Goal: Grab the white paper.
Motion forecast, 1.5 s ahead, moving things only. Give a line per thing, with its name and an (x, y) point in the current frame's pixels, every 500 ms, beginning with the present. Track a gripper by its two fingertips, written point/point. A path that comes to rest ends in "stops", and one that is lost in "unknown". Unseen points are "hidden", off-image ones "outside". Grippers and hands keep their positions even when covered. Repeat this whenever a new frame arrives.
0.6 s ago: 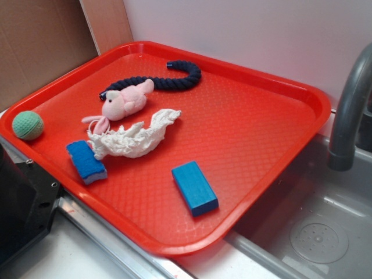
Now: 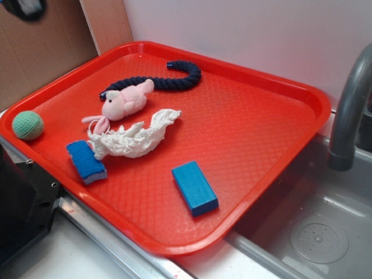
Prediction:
crumpled white paper: (134, 137) (134, 138) (134, 142) (132, 149)
robot's right gripper: (24, 16)/(49, 32) (105, 102)/(123, 128) (133, 141)/(146, 164) (131, 158)/(135, 168)

